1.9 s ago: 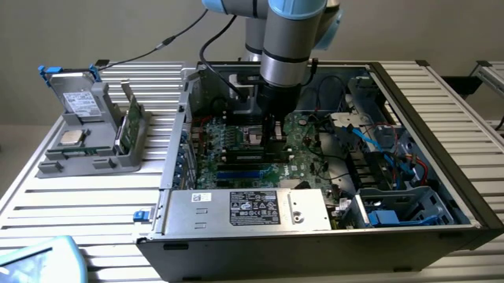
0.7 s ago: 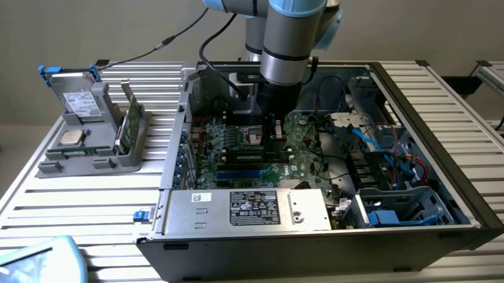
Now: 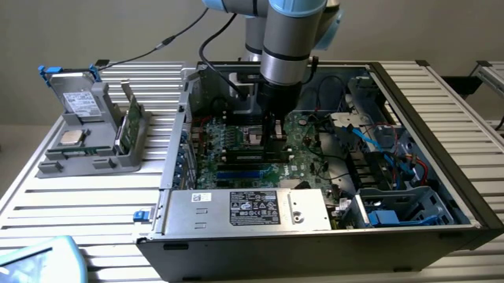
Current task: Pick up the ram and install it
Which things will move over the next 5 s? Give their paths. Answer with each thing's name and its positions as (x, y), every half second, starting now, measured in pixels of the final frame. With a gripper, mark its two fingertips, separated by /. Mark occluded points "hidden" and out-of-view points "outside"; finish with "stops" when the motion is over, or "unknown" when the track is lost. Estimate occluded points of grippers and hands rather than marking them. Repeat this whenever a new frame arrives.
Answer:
metal CPU socket lever: (267, 143) (268, 142) (269, 141) (269, 141) (270, 140) (273, 139) (278, 139) stops

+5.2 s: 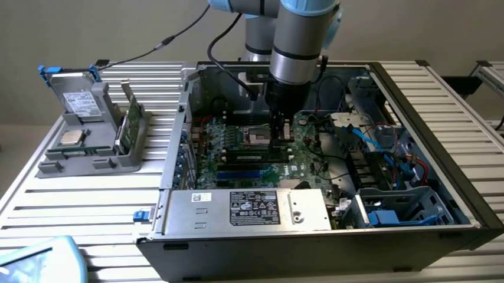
gripper: (273, 151)/(273, 151) (273, 151)/(273, 152) (273, 151)/(273, 151) (272, 150)/(272, 150) (266, 150)/(266, 150) (261, 150)/(261, 150) (256, 150)/(256, 151) (251, 151)/(251, 151) (247, 151)/(247, 151) stops

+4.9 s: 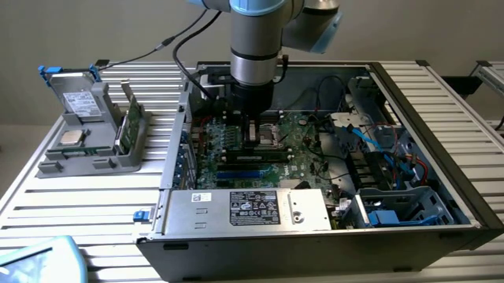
gripper: (247, 152)/(247, 152) (247, 153)/(247, 153) (248, 151)/(248, 151) (249, 149)/(249, 149) (256, 149)/(256, 149) stops

